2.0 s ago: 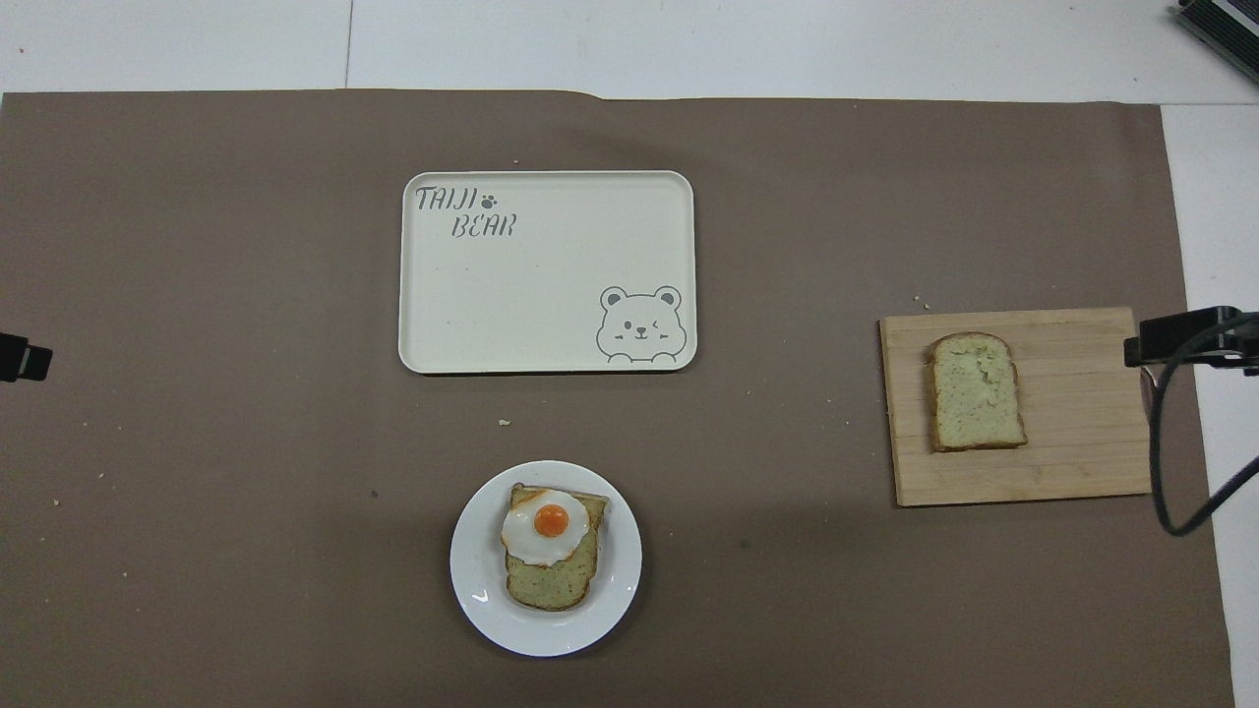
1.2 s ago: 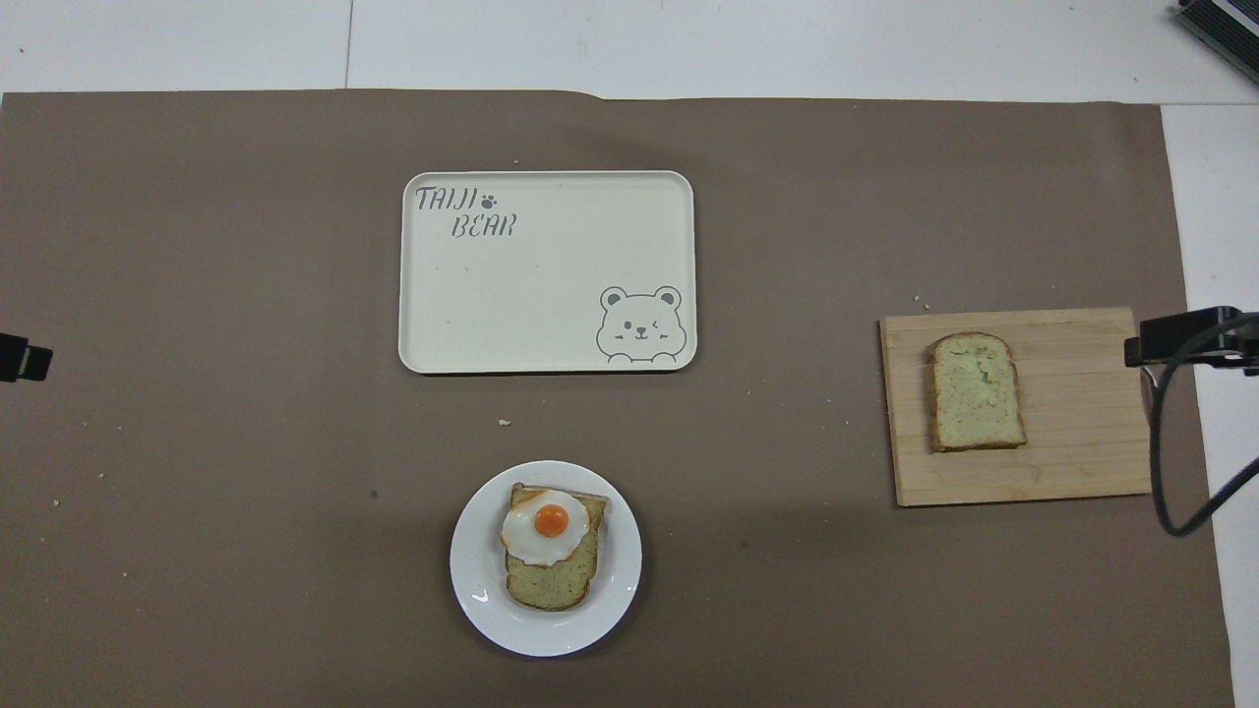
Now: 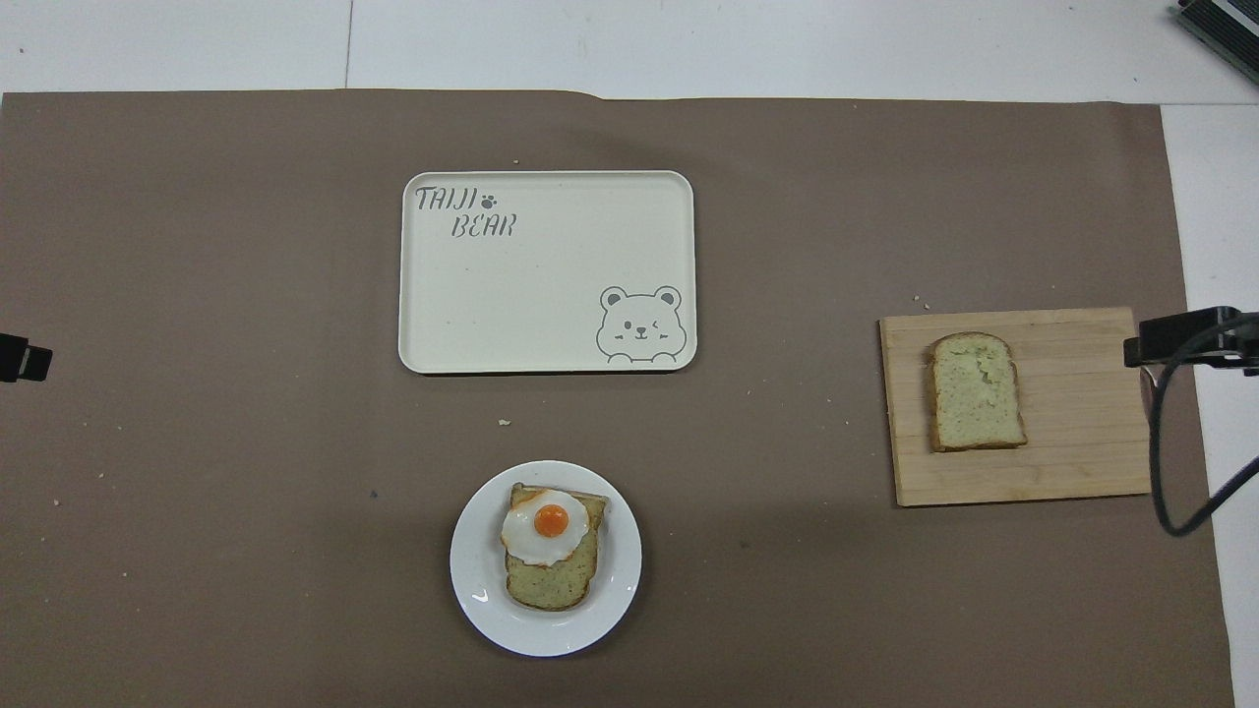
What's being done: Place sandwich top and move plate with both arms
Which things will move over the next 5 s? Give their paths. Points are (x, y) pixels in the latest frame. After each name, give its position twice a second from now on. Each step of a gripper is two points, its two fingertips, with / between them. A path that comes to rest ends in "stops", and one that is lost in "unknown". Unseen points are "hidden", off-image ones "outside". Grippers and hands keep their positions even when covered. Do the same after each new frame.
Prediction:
robot's right gripper: (1244, 361)/(1132, 353) (1244, 361)/(1132, 353) (1244, 361)/(1132, 353) (1244, 361)/(1132, 353) (1244, 361)/(1132, 353) (1244, 361)/(1132, 353) (1244, 361)/(1132, 353) (1244, 361)/(1132, 353) (1244, 361)/(1132, 353) (1236, 358)/(1123, 351) (1216, 335)/(1107, 329)

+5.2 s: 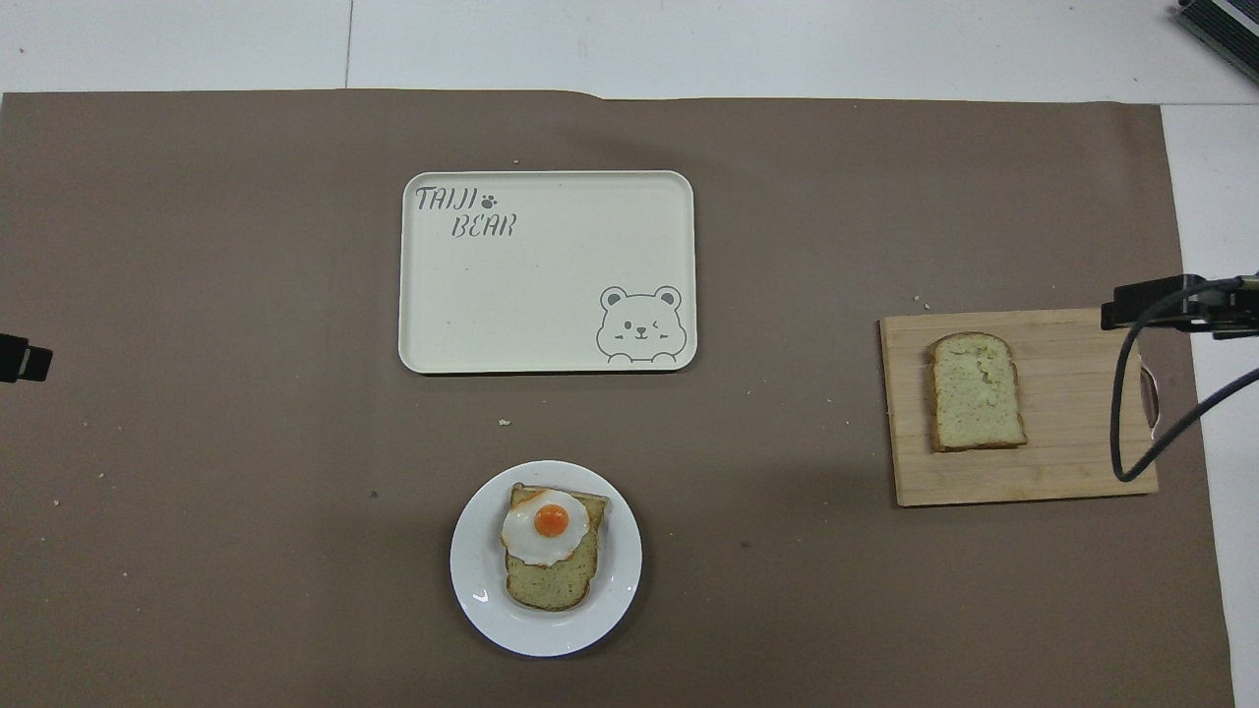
plain bread slice: (976, 391) (976, 391) (976, 391) (976, 391) (976, 391) (976, 391) (976, 391) (976, 391) (978, 391) (1000, 373) (972, 378)
robot's right gripper: (1213, 324)/(1108, 315) (1213, 314)/(1114, 305) (1183, 322)/(1099, 321) (1097, 345)/(1029, 352) (1055, 380)/(993, 387) (1046, 390)/(987, 398) (1013, 395)/(991, 398) (1006, 395)/(1000, 396) (1020, 383)/(1016, 384) (1053, 365)/(1049, 366) (1046, 369)/(1041, 370)

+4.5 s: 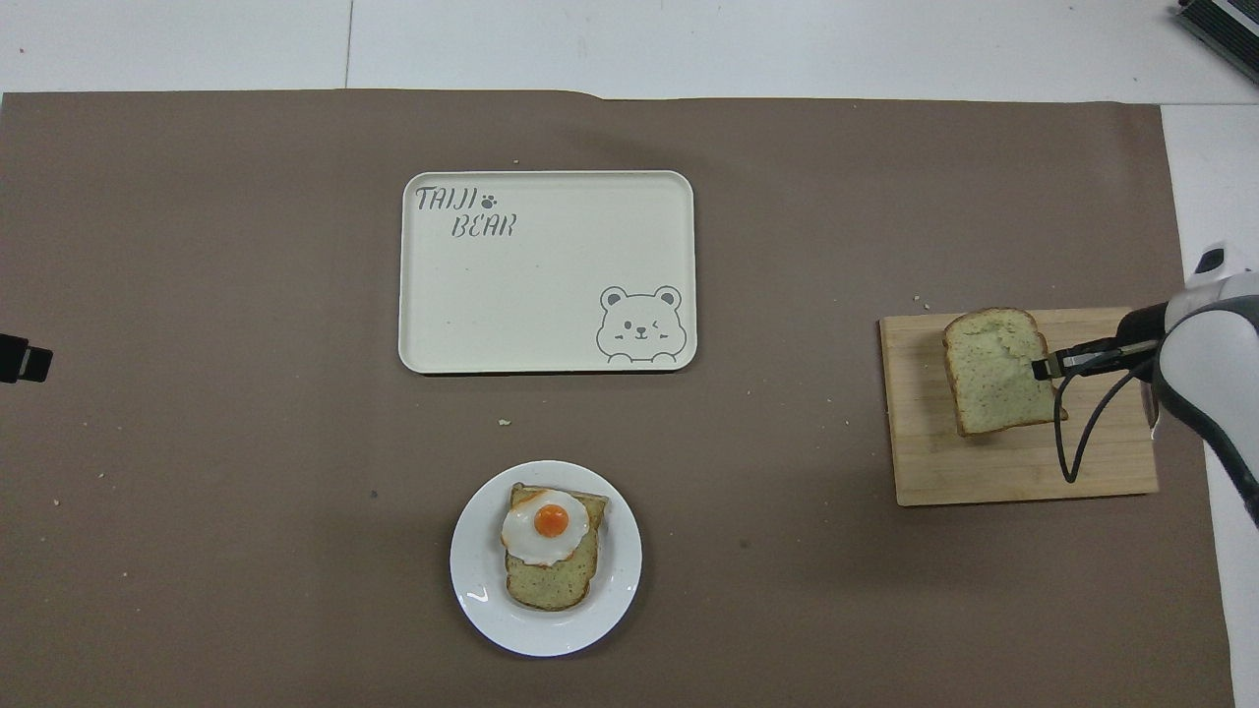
plain bread slice: (1001, 372) (971, 379) (900, 393) (759, 424) (659, 454) (596, 483) (547, 505) stops
robot's left gripper: (20, 367)/outside (14, 367)/outside (3, 366)/outside (10, 368)/outside (33, 396)/outside (39, 414)/outside (38, 418)/outside (38, 418)/outside (48, 423)/outside (167, 418)/(91, 414) (287, 453)/(239, 449)
robot's right gripper: (1054, 365)/(1050, 366) (1044, 369)/(1040, 370) (958, 379)/(953, 381) (786, 418)/(780, 419) (694, 461)/(688, 462) (600, 502)/(594, 502) (572, 515)/(567, 515) (589, 516)/(558, 517) (612, 513)/(537, 516) (674, 478)/(594, 484) (785, 411)/(697, 411)

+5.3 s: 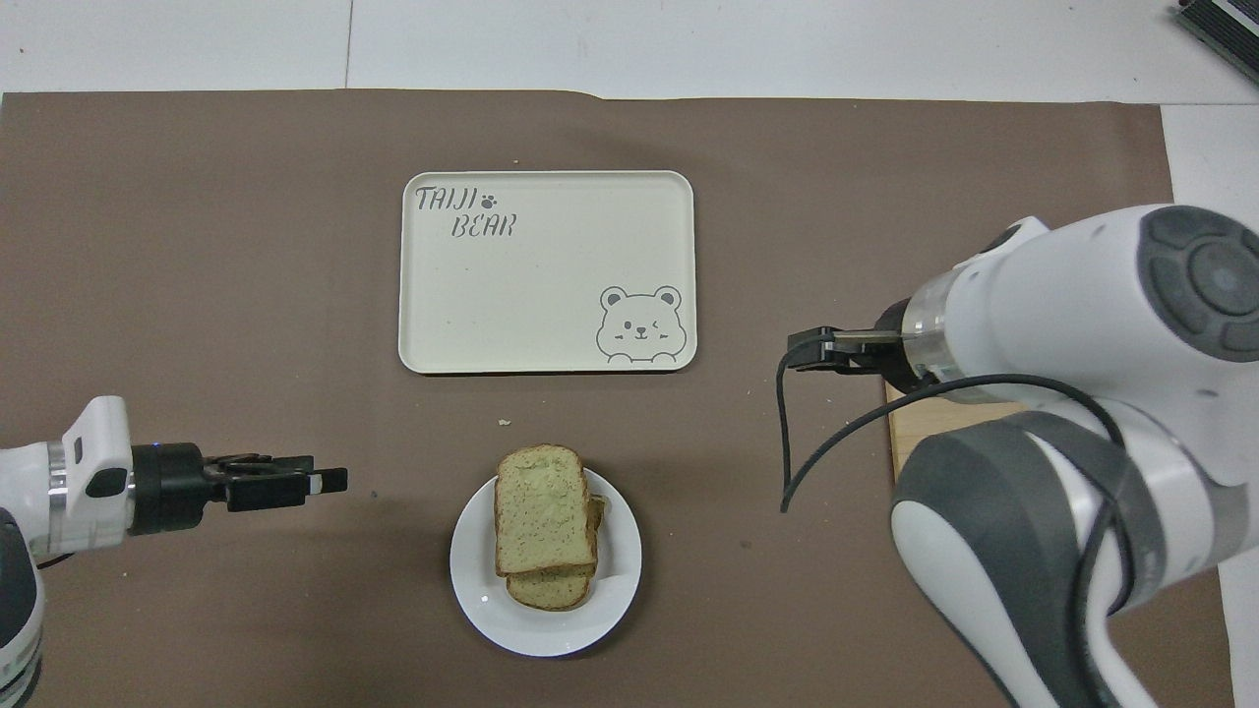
plain bread slice: (543, 511) (543, 511) (543, 511) (543, 511) (543, 511) (546, 515) (537, 480) (514, 397) (496, 326) (491, 262) (502, 223)
round white plate: (545, 559) (545, 559) (545, 559) (545, 559) (545, 559) (548, 560) (542, 525) (527, 443) (517, 370) (515, 304) (526, 262)
bread slice with fried egg: (553, 547) (553, 547) (553, 547) (553, 547) (553, 547) (554, 548) (547, 513) (531, 431) (517, 361) (515, 296) (526, 255)
robot's left gripper: (334, 474)/(302, 463) (389, 493)/(366, 481) (451, 509)/(428, 501) (466, 528)/(444, 521) (478, 546)/(464, 540) (480, 551)/(478, 550) (482, 527)/(481, 526) (453, 452)/(452, 452) (440, 354)/(439, 355) (449, 290)/(448, 291) (477, 293)/(476, 295)
robot's right gripper: (881, 368)/(791, 363) (1015, 357)/(921, 345) (1071, 388)/(973, 391) (1175, 394)/(1077, 392) (1225, 354)/(1119, 337) outside/(1154, 308) outside/(1148, 324) stops

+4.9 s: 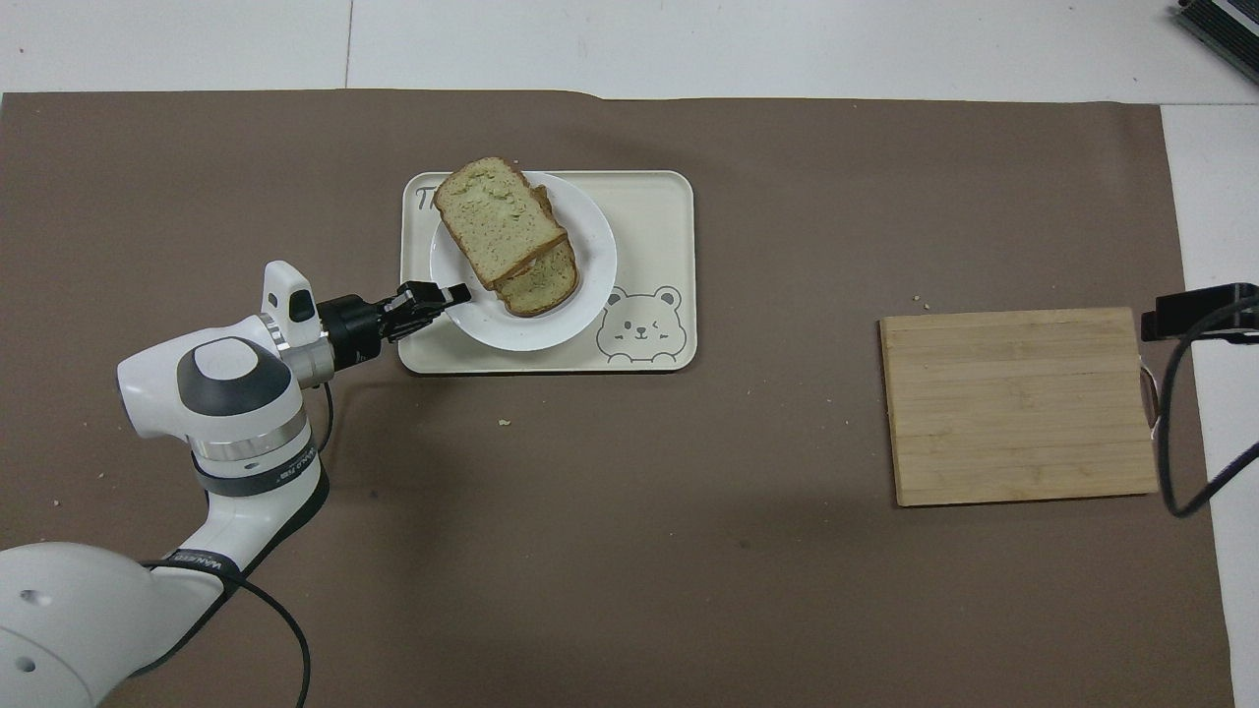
robot's left gripper: (473, 293)/(472, 294) (489, 289)/(478, 299) (454, 262)/(418, 284) (399, 226)/(349, 234) (310, 180)/(251, 177) (221, 166)/(147, 146) (91, 225)/outside (6, 353)/outside (21, 398)/outside (40, 395)/outside (50, 371)/outside

